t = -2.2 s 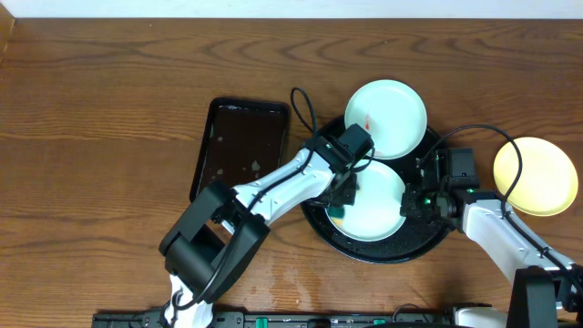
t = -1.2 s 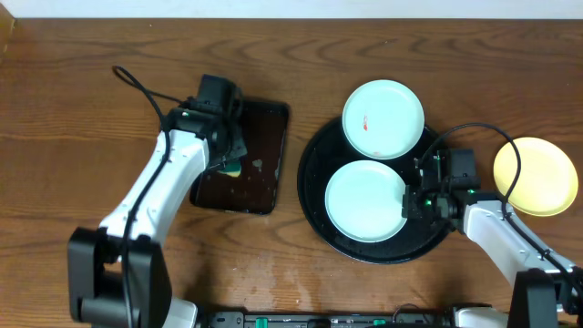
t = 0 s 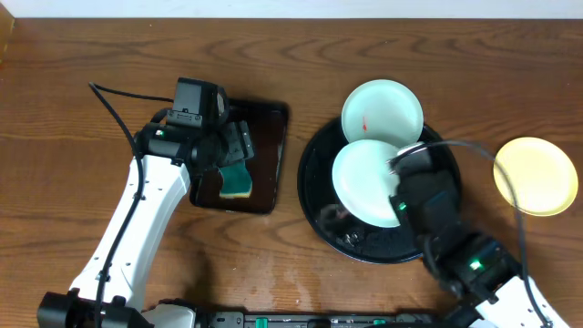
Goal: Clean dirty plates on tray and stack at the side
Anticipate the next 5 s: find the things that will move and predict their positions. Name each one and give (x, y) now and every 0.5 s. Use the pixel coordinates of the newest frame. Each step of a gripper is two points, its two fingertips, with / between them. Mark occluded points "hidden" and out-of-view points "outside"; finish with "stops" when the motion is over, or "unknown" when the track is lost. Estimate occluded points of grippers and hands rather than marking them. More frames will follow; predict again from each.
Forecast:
mint green plate: (373, 183) (373, 183) (372, 182) (373, 180) (374, 175) (374, 171) (398, 161) (490, 169) (536, 176) stops
robot's right gripper: (416, 170)/(416, 170) (389, 178)/(389, 178) (397, 174)/(397, 174) (397, 174)/(397, 174) (406, 164)/(406, 164) (402, 162)/(402, 162) (419, 160)/(419, 160) (545, 191)/(545, 191) (570, 185)/(580, 204) (417, 131)/(444, 133) (409, 126)/(429, 127)

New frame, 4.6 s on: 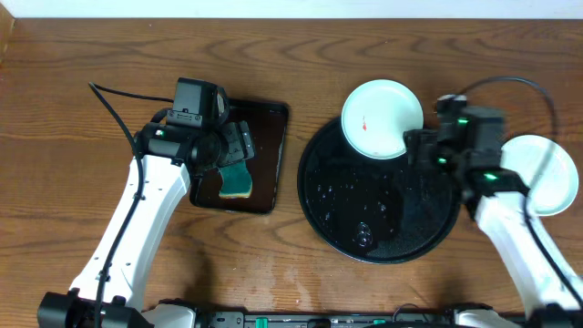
green and yellow sponge: (236, 177) (236, 177) (236, 177) (236, 177) (236, 177) (236, 177) (236, 177) (238, 178) (282, 182) (326, 186) (371, 190)
mint green plate: (383, 119) (383, 119) (381, 151) (380, 182) (380, 190) stops
robot's left gripper: (214, 153)/(250, 143) (214, 153)/(250, 143) (214, 153)/(250, 143) (214, 153)/(250, 143) (214, 153)/(250, 143) (216, 160)/(251, 150) (215, 174)/(247, 168) (235, 172)/(238, 172) (242, 169)/(245, 168) (272, 155)/(275, 154) (374, 182)/(377, 183)
robot's right gripper: (407, 134)/(434, 133) (409, 129)/(425, 130) (420, 146)/(420, 146) (418, 197)/(424, 199) (405, 179)/(431, 179) (418, 190)/(419, 190) stops

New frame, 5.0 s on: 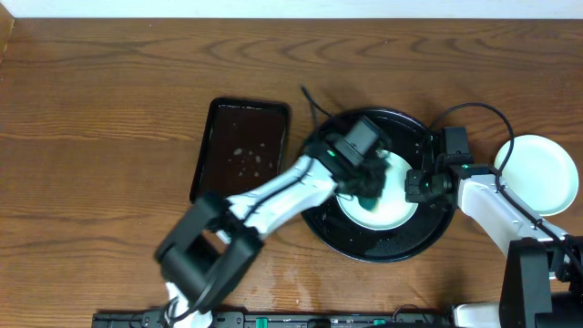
green and yellow sponge: (371, 190) (351, 188) (346, 188) (368, 192) (338, 184) (350, 179) (374, 205) (333, 185) (291, 164) (250, 162) (257, 171)
mint green plate: (377, 190) (371, 188) (368, 187) (366, 187) (366, 187) (363, 186) (363, 186) (363, 186) (362, 186) (362, 186) (365, 190)
round black tray: (378, 185) (374, 183) (371, 181) (370, 181) (369, 181) stops
robot's left gripper: (374, 182)/(377, 183) (347, 190)/(349, 190) (342, 176)/(345, 176) (381, 198)/(384, 198) (331, 180)/(334, 180) (352, 172)/(355, 172) (376, 205)/(379, 205) (327, 179)/(330, 179) (295, 140)/(299, 140) (235, 152)/(238, 152) (230, 152)/(257, 149)
robot's right gripper: (415, 189)/(415, 189) (412, 190)/(412, 190) (406, 192)/(406, 192) stops

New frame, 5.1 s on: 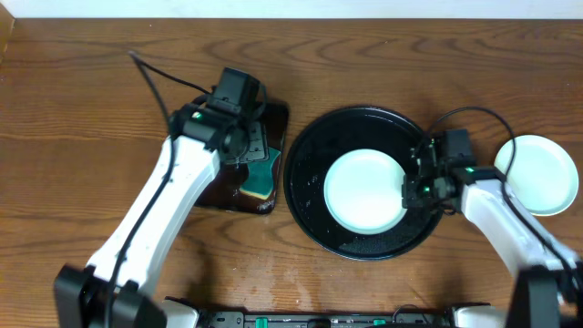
mint green plate: (365, 191) (379, 173) (370, 176) (375, 173) (380, 174) (377, 172) (380, 172) (384, 168) (384, 160) (414, 160) (502, 169)
robot's right gripper: (408, 194)/(408, 194) (424, 167)/(424, 167) (404, 163)/(404, 163) (400, 169)/(400, 169) (401, 168)/(401, 168) (396, 167)/(396, 167) (400, 166)/(400, 166) (402, 163)/(402, 163) (409, 158)/(409, 158) (470, 150)/(470, 150) (566, 194)/(566, 194)

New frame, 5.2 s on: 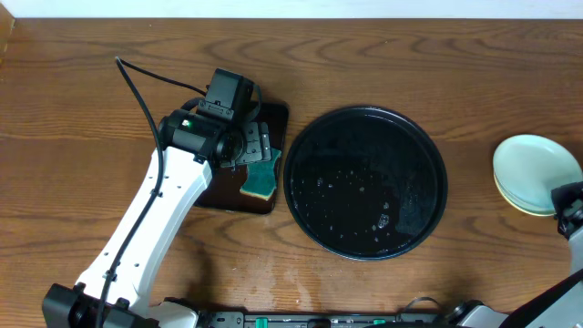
robot's left gripper: (221, 148)/(260, 144) (221, 148)/(260, 144) (221, 148)/(260, 144) (221, 148)/(260, 144) (221, 148)/(260, 144) (221, 148)/(260, 144) (221, 148)/(260, 144) (187, 126)/(231, 121) (157, 168)/(199, 164) (157, 180)/(196, 176) (165, 189)/(202, 184)
robot's right gripper: (571, 197)/(575, 209) (493, 149)/(509, 164) (399, 190)/(441, 170) (403, 190)/(450, 169) (393, 206)/(439, 183) stops

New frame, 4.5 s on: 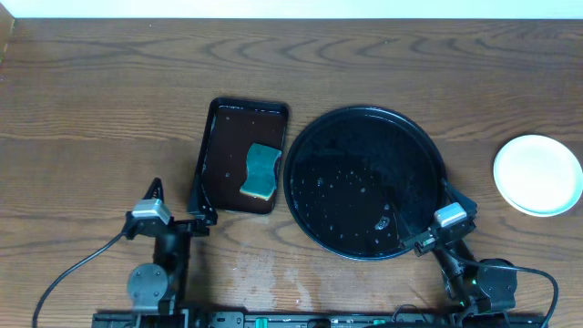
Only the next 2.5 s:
robot's left gripper: (157, 180)/(196, 176) (165, 189)/(202, 184) stops

